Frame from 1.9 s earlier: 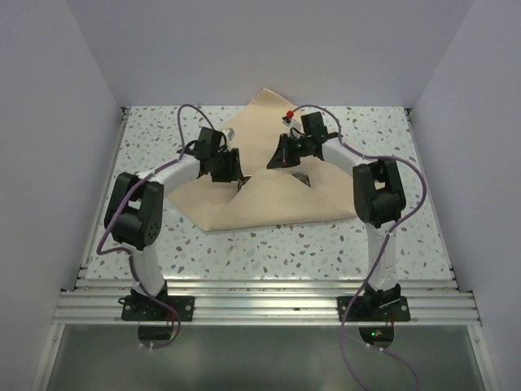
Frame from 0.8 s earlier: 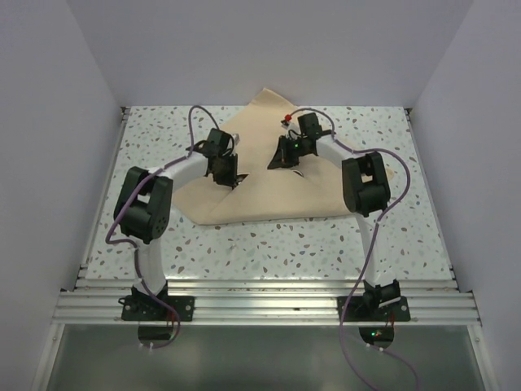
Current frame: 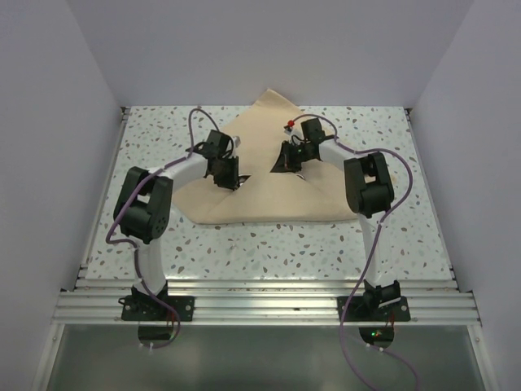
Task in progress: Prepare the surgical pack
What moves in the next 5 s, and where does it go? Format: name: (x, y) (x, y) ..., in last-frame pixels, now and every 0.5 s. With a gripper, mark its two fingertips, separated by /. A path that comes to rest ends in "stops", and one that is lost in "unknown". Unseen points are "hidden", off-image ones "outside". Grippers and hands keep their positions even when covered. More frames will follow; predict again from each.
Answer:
beige wrapping cloth: (274, 171) (274, 172) (274, 172) (274, 172) (274, 172) (274, 172) (274, 172) (279, 171) (287, 170) (293, 169) (295, 169)
robot's left gripper: (237, 188)/(240, 188) (240, 189)/(244, 189) (235, 177)/(252, 178) (188, 164)/(207, 159) (149, 180)/(166, 169) (151, 180)/(164, 171) (153, 181)/(160, 177) (159, 179)/(159, 179) (235, 128)/(235, 128) (279, 142)/(279, 142) (301, 142)/(301, 142)

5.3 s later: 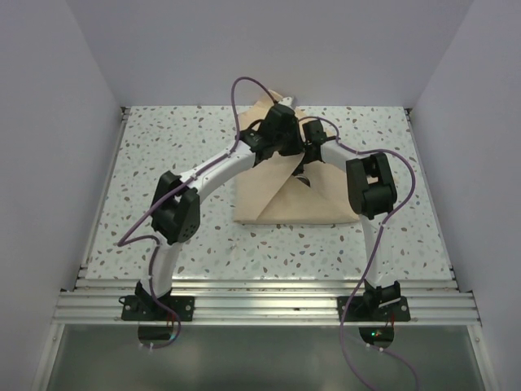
robot's left gripper: (306, 149)/(306, 149) (306, 146)/(306, 146) (300, 139)/(300, 139) (301, 142)/(301, 142) (310, 161)/(310, 161) (311, 169)/(311, 169) (310, 166)/(318, 166) (288, 151)/(299, 151) (235, 171)/(249, 172) (232, 184)/(244, 185) (239, 192)/(243, 192)
robot's right gripper: (274, 177)/(274, 177) (273, 177)/(274, 177) (270, 163)/(277, 167) (296, 146)/(307, 154) (333, 146)/(346, 156) (361, 166)/(374, 177) (378, 178)/(393, 189) (378, 184)/(392, 194) (376, 184)/(388, 194) (376, 190)/(388, 199) (378, 192)/(388, 199)

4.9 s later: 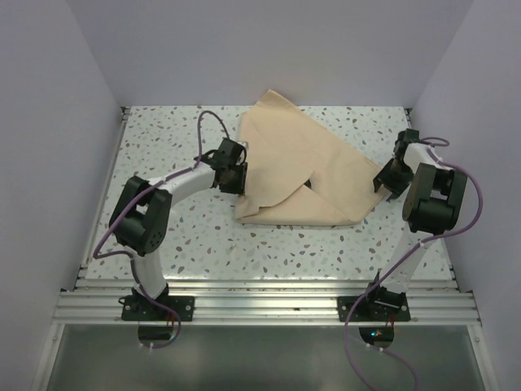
beige wrapping cloth: (298, 169) (298, 169) (298, 169) (298, 169) (294, 168) (286, 165) (281, 164) (278, 164) (276, 164) (273, 161) (272, 161)
robot's right gripper: (377, 192)/(388, 199) (380, 193)/(382, 194) (383, 185)/(396, 194) (389, 180)/(395, 185) (384, 174)/(384, 174) (314, 137)/(315, 137) (281, 139)/(281, 139) (255, 155)/(255, 155) (244, 165)/(244, 165) (238, 166)/(238, 166) (233, 162)/(236, 166)

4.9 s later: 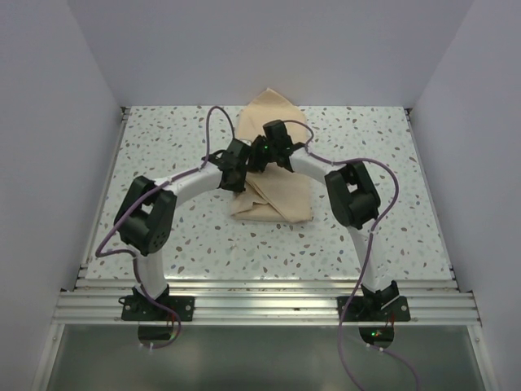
robot's left gripper: (235, 188)/(240, 189) (235, 182)/(245, 183) (216, 169)/(228, 169) (224, 169)/(238, 167) (229, 173)/(239, 171) (236, 172)/(237, 172) (236, 171)/(237, 171) (236, 171)/(237, 171) (236, 165)/(237, 165) stops
robot's right gripper: (235, 163)/(237, 166) (227, 156)/(234, 163) (243, 140)/(251, 149) (279, 139)/(291, 146) (292, 180)/(305, 185) (300, 189)/(306, 190) (303, 210)/(303, 210) (289, 196)/(295, 198) (258, 198)/(270, 202) (248, 204)/(261, 210) (244, 205)/(254, 209)

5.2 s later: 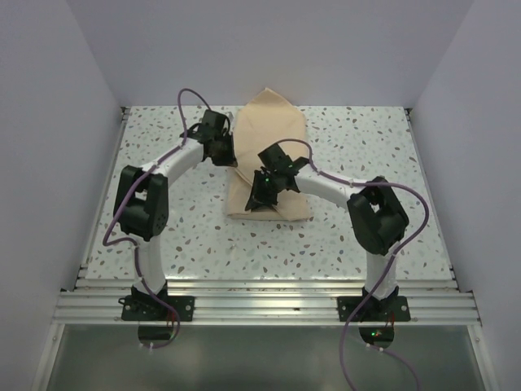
robot's left gripper: (235, 164)/(236, 164) (234, 167)/(234, 167) (232, 166)/(232, 166) (231, 165)/(231, 165) (230, 166)/(231, 166) (226, 168)/(231, 168) (222, 170)/(232, 169) (224, 178)/(235, 177) (231, 176)/(231, 176) stops
robot's right gripper: (247, 208)/(249, 209) (255, 210)/(255, 210) (257, 207)/(263, 209) (254, 200)/(265, 204) (248, 202)/(258, 204) (249, 205)/(259, 208) (251, 208)/(256, 209) (251, 209)/(255, 210) (251, 206)/(252, 206) (257, 199)/(257, 199) (259, 203)/(259, 203)

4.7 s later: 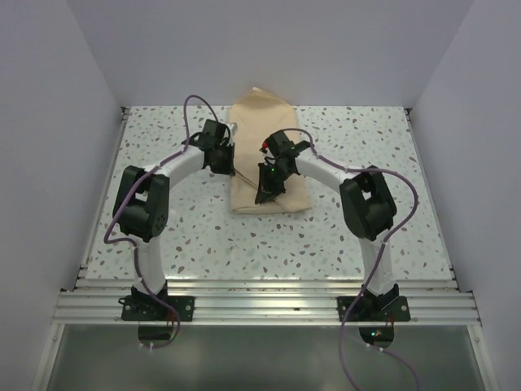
beige wrapping cloth: (266, 156) (267, 155) (266, 155) (267, 161) (268, 167) (268, 171) stops
robot's left gripper: (232, 173)/(233, 173) (233, 172)/(233, 172) (232, 170)/(232, 170) (232, 170)/(233, 170) (231, 178)/(231, 178) (227, 190)/(236, 191) (209, 161)/(218, 160) (235, 140)/(235, 140) (237, 153)/(237, 153) (236, 142)/(236, 142) (236, 137)/(236, 137)
robot's right gripper: (258, 202)/(258, 202) (259, 200)/(266, 201) (291, 166)/(302, 170) (293, 178)/(303, 181) (291, 196)/(299, 198) (293, 204)/(308, 207) (310, 161)/(318, 165) (293, 148)/(293, 148) (294, 153)/(294, 153) (296, 142)/(296, 142) (296, 139)/(296, 139)

